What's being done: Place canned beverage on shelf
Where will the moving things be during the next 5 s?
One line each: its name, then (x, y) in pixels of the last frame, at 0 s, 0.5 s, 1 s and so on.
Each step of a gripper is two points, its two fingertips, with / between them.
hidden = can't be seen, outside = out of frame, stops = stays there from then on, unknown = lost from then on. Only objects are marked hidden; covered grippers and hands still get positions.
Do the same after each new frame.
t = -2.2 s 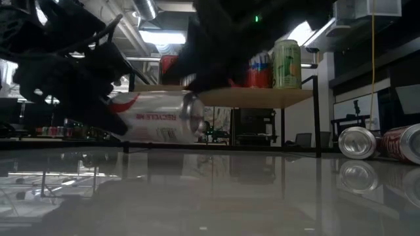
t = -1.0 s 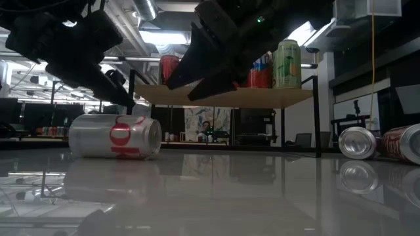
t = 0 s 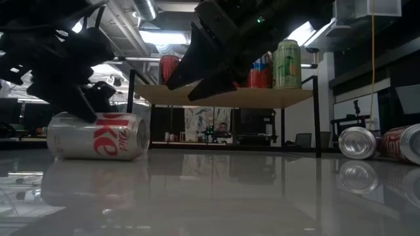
silver Diet Coke can: (98, 136) (98, 136) (97, 136) (95, 136) (92, 135) (96, 133) (127, 102) (149, 78) (146, 92) (138, 111) (152, 105)
robot's left gripper: (113, 128)/(92, 123) (117, 124)/(98, 119) (121, 124)/(98, 118) (110, 132)/(81, 124) (106, 136)/(80, 128) (104, 149)/(77, 142) (131, 118)/(116, 98) (155, 91)/(147, 69) (148, 119)/(137, 103) (152, 138)/(143, 126) (168, 124)/(164, 118)
robot's right gripper: (167, 88)/(189, 100) (167, 88)/(189, 100) (167, 88)/(189, 100) (167, 88)/(189, 100) (167, 88)/(189, 100) (167, 88)/(189, 100) (184, 98)/(203, 104) (183, 95)/(206, 100) (180, 91)/(204, 96) (176, 83)/(200, 90) (169, 68)/(190, 82)

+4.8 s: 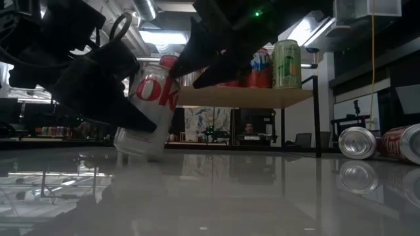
silver Diet Coke can: (148, 110) (161, 94) (171, 79) (171, 72) (170, 69) (170, 66) (170, 63) (169, 60) (169, 46) (176, 29) (184, 30)
robot's left gripper: (162, 133)/(156, 127) (175, 116)/(172, 107) (189, 99)/(184, 88) (189, 98)/(180, 85) (189, 98)/(179, 84) (189, 97)/(179, 84) (189, 94)/(180, 80) (190, 97)/(179, 80) (189, 99)/(176, 78) (179, 112)/(164, 92) (161, 120)/(135, 97)
robot's right gripper: (170, 77)/(194, 88) (157, 37)/(178, 63) (152, 23)/(171, 55) (160, 34)/(173, 57) (160, 34)/(172, 56) (159, 31)/(170, 52) (158, 24)/(170, 46) (157, 20)/(169, 43) (158, 11)/(170, 34) outside/(177, 15) outside/(190, 10)

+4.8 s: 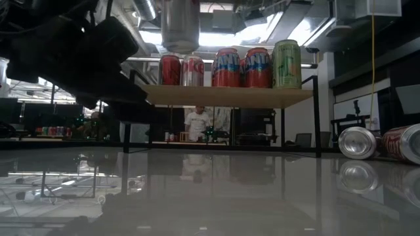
silver Diet Coke can: (180, 19) (190, 46) (192, 59) (191, 64) (190, 64) (190, 64) (190, 64) (191, 64) (194, 66) stops
robot's left gripper: (165, 121)/(144, 99) (158, 118)/(131, 95) (159, 117)/(134, 95) (159, 117)/(133, 96) (159, 117)/(133, 96) (159, 117)/(133, 96) (159, 117)/(133, 95) (161, 114)/(135, 90) stops
robot's right gripper: outside/(185, 1) (180, 24)/(197, 31) (181, 41)/(197, 46) (181, 49)/(198, 55) (179, 48)/(199, 56) (176, 24)/(196, 36) (163, 4)/(184, 20) (161, 59)/(183, 62) (169, 67)/(190, 69) (168, 67)/(188, 69) (192, 5)/(208, 21)

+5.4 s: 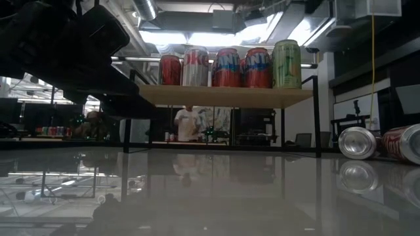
red Fanta can: hidden hidden hidden hidden hidden hidden hidden hidden (394, 88) (259, 37) (246, 88)
robot's left gripper: (160, 115)/(135, 91) (160, 115)/(135, 92) (160, 115)/(136, 92) (160, 115)/(136, 93) (160, 115)/(136, 93) (160, 115)/(136, 93) (161, 115)/(136, 93) (164, 106)/(144, 70) (169, 95)/(151, 51) (169, 55)/outside (157, 88)/(152, 30)
robot's right gripper: outside/(307, 16) (398, 3)/(393, 23) outside outside outside outside outside outside (419, 100)/(418, 121) (237, 27)/(231, 49) (264, 115)/(234, 108)

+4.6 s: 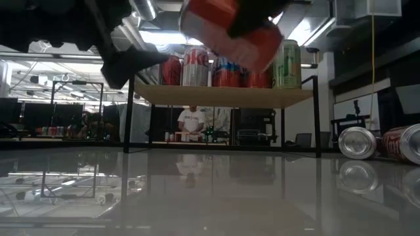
red Fanta can: (231, 30) (250, 102) (254, 127) (251, 138) (247, 139) (243, 139) (239, 138) (227, 136) (216, 118) (210, 107) (209, 104)
robot's left gripper: (167, 57)/outside (160, 89)/(159, 35) (161, 90)/(162, 40) (160, 93)/(161, 44) (164, 84)/(164, 27) (173, 142)/(190, 114) (174, 150)/(199, 130) (166, 158)/(190, 140) (163, 159)/(184, 143) (161, 160)/(182, 146) (155, 168)/(177, 152)
robot's right gripper: (229, 34)/(217, 51) (268, 130)/(236, 121) (274, 151)/(238, 139) (275, 151)/(233, 136) (293, 89)/(263, 88) (316, 140)/(290, 132) (304, 134)/(278, 135) (287, 111)/(263, 121) (258, 67)/(240, 88) (241, 32)/(226, 65) (244, 33)/(229, 64)

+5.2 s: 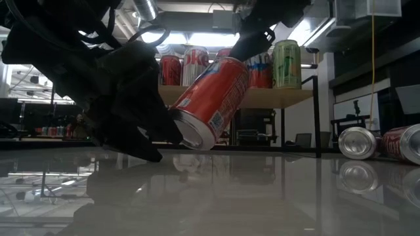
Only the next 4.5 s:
red Fanta can: (209, 104) (207, 115) (212, 124) (217, 133) (218, 138) (215, 138) (207, 134) (203, 128) (198, 121) (194, 115)
robot's left gripper: (155, 169)/(175, 152) (153, 160)/(166, 154) (148, 162)/(158, 159) (142, 142)/(153, 132) (152, 139)/(167, 126) (151, 140)/(165, 127) (142, 145)/(155, 135) (139, 147)/(152, 139) (149, 152)/(167, 143) (146, 154)/(161, 149)
robot's right gripper: (245, 35)/(229, 65) (249, 38)/(231, 68) (264, 53)/(242, 79) (284, 97)/(264, 106) (295, 120)/(270, 126) (288, 122)/(263, 129) (274, 102)/(251, 115) (253, 60)/(233, 87) (222, 29)/(206, 63) (219, 33)/(205, 64)

